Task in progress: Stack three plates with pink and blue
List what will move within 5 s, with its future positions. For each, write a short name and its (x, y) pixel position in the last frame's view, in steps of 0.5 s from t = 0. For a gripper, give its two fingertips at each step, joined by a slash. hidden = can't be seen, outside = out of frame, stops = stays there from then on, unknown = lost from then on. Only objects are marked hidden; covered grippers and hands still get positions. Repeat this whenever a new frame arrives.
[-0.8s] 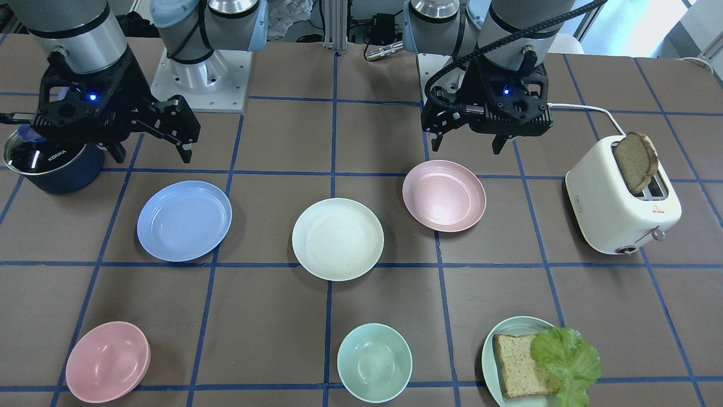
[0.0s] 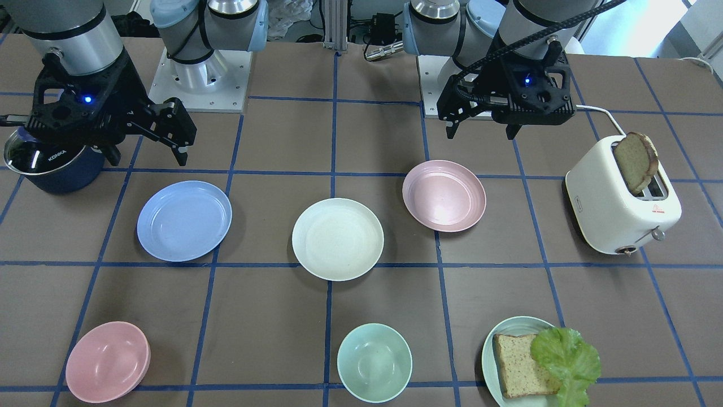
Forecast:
blue plate: (184, 220) (184, 220) (184, 220) (184, 220) (184, 220) (184, 220) (181, 223) (173, 229) (164, 234) (156, 238) (148, 241)
pink plate: (444, 196) (444, 196) (444, 196) (444, 196) (444, 195) (444, 191) (440, 193) (429, 204) (419, 214) (389, 220) (348, 223)
robot's left gripper: (508, 135)/(452, 135) (505, 140)/(449, 140) (491, 159)/(439, 158) (452, 185)/(410, 183) (430, 185)/(395, 184) (415, 187)/(392, 186) (405, 191)/(404, 191) (412, 207)/(411, 207) (390, 215)/(388, 216) (335, 217)/(333, 218) (301, 224)/(299, 224)
robot's right gripper: (182, 161)/(121, 161) (187, 160)/(127, 160) (173, 194)/(118, 191) (146, 209)/(100, 203) (152, 215)/(112, 211) (158, 224)/(123, 220) (160, 223)/(143, 220) (149, 221)/(145, 221) (132, 223)/(130, 223) (111, 231)/(109, 231) (106, 230)/(104, 230)

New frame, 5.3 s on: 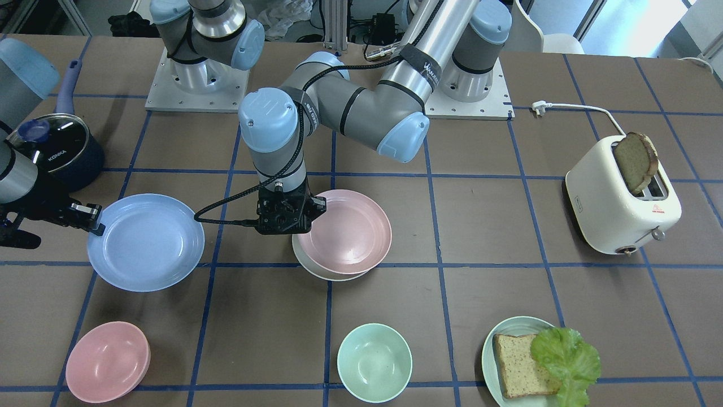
blue plate: (146, 242) (166, 242) (185, 242) (225, 241) (286, 240) (332, 238) (342, 234) stops
robot's left gripper: (298, 233)/(296, 233) (302, 238)/(288, 238) (350, 228)/(303, 227) (432, 179)/(378, 177) (477, 133)/(424, 135) (490, 139)/(437, 142) stops
robot's right gripper: (103, 232)/(100, 232) (98, 234)/(95, 234) (121, 234)/(119, 234) (187, 231)/(184, 231) (261, 227)/(259, 227) (295, 227)/(292, 227) (305, 222)/(303, 222) (302, 228)/(284, 227) (273, 243)/(232, 242) (223, 230)/(170, 230) (187, 172)/(126, 173)

